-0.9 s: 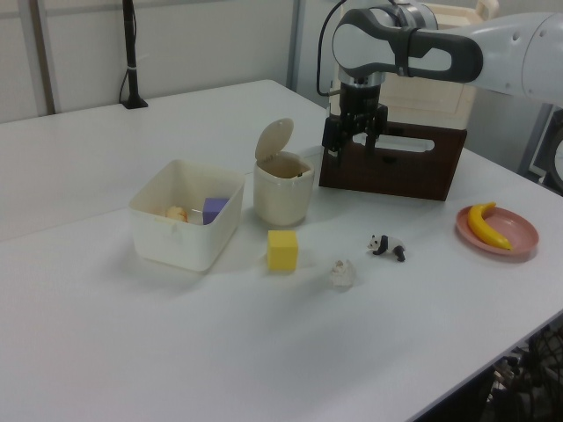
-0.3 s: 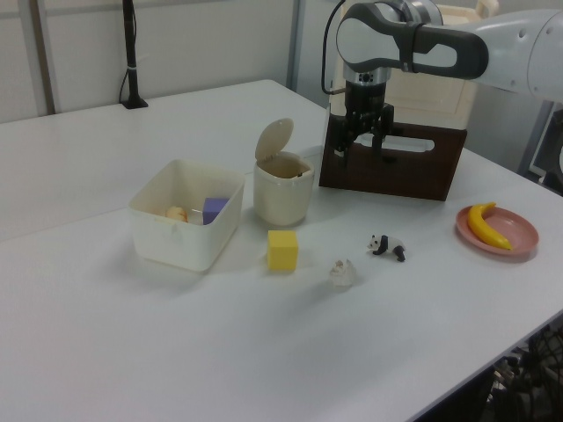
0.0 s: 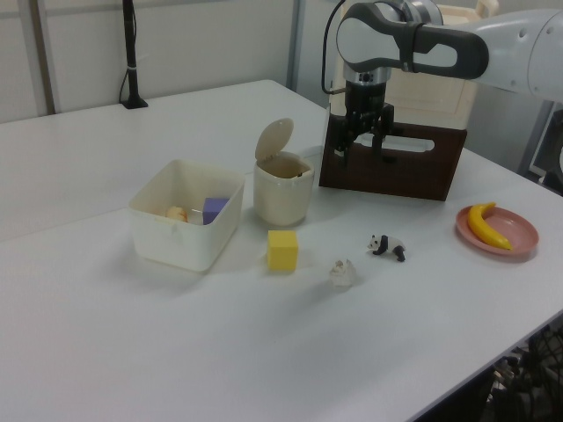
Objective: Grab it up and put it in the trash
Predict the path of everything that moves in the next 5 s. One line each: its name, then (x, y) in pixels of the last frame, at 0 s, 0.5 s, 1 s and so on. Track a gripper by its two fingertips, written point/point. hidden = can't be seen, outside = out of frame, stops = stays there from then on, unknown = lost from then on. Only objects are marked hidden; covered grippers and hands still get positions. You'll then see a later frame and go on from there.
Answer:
crumpled white paper ball: (342, 273) (342, 273) (342, 273) (342, 273) (342, 273) (342, 273) (338, 261) (347, 190) (317, 130) hidden hidden
gripper: (375, 155)/(344, 166) (375, 155)/(344, 166) (371, 175)/(344, 189) (371, 223)/(349, 239) (365, 254)/(344, 271) (353, 267)/(336, 283) (338, 264)/(333, 269) (347, 184)/(342, 187) (318, 126)/(308, 129) (312, 135)/(282, 144) (343, 161)/(311, 172)

